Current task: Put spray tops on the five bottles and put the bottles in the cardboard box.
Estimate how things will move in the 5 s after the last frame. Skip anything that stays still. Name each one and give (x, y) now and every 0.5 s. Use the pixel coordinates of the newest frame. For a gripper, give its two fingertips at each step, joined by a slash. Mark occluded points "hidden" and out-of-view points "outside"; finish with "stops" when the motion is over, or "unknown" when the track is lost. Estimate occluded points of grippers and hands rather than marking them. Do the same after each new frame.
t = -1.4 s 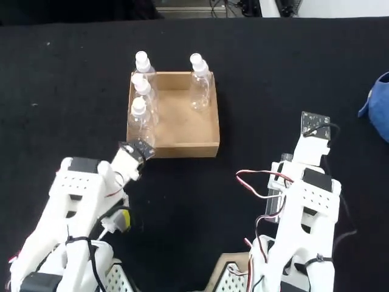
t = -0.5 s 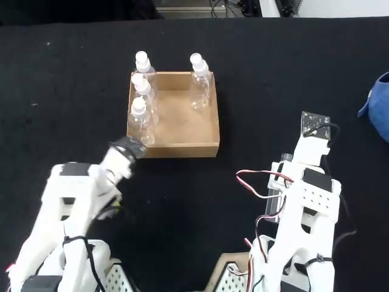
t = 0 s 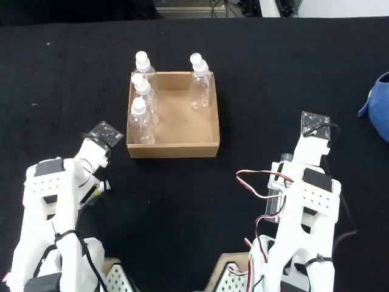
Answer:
white spray top with tube: (91, 197) (88, 197) (86, 196) (75, 187) (53, 179) (34, 176) (26, 162) (24, 144) (39, 121) (69, 83) (90, 70)
clear plastic bottle: (280, 190) (280, 191) (280, 191) (280, 192) (272, 179) (243, 147) (194, 146) (152, 153) (148, 157) (147, 158) (145, 161)
left gripper: (101, 194)/(93, 187) (102, 194)/(95, 186) (103, 195)/(98, 185) (94, 184)/(86, 175) (72, 163)/(60, 159) (50, 153)/(35, 151) (39, 141)/(22, 139) (34, 122)/(17, 121) (50, 90)/(31, 91) (80, 56)/(54, 59) (98, 41)/(68, 48)
right gripper: (269, 187)/(294, 192) (269, 188)/(294, 193) (269, 188)/(294, 193) (269, 189)/(294, 193) (260, 175)/(286, 177) (228, 144)/(256, 139) (175, 148)/(203, 131) (130, 158)/(157, 133) (126, 161)/(152, 138) (126, 163)/(151, 139) (122, 165)/(148, 141)

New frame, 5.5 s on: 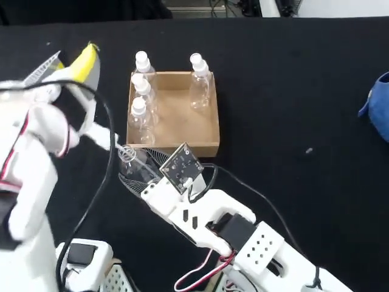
white spray top with tube: (111, 141) (123, 150) (165, 121) (216, 84) (207, 88) (205, 98) (203, 102) (201, 105) stops
clear plastic bottle: (142, 168) (142, 168) (173, 141) (212, 108) (205, 109) (203, 116) (201, 119) (199, 121) (198, 123) (198, 122) (200, 121)
left gripper: (92, 43)/(61, 51) (67, 69)/(37, 77) (62, 105)/(41, 111) (63, 143)/(52, 147) stops
right gripper: (119, 173)/(145, 148) (119, 173)/(145, 148) (152, 139)/(183, 121) (193, 96)/(232, 88) (188, 97)/(220, 89) (187, 104)/(217, 96) (185, 108)/(214, 101) (184, 112)/(211, 104) (183, 115)/(208, 108) (183, 113)/(209, 106) (185, 113)/(212, 106)

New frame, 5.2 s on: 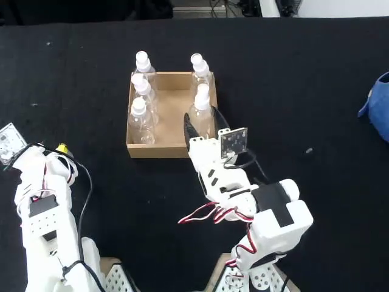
left gripper: (63, 144)/(53, 148) (63, 144)/(53, 148) (63, 144)/(53, 148) (63, 144)/(53, 148) (63, 144)/(53, 148) (63, 144)/(53, 148) (63, 144)/(53, 148) (82, 150)/(67, 153) (92, 153)/(71, 156) (98, 176)/(85, 176) (101, 190)/(91, 189)
right gripper: (186, 113)/(213, 106) (188, 112)/(218, 104) (189, 110)/(221, 102) (187, 108)/(220, 99) (193, 91)/(227, 83) (224, 89)/(244, 83) (270, 99)/(280, 99) (263, 142)/(271, 143) (253, 174)/(262, 175) (254, 195)/(263, 197) (253, 205)/(261, 207)

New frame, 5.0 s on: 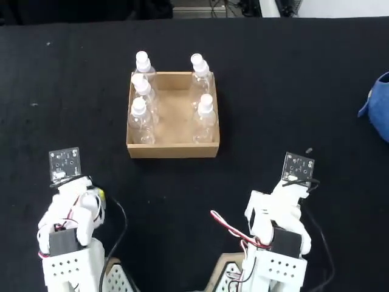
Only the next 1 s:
left gripper: (101, 190)/(91, 189) (102, 196)/(93, 194) (103, 198)/(94, 196)

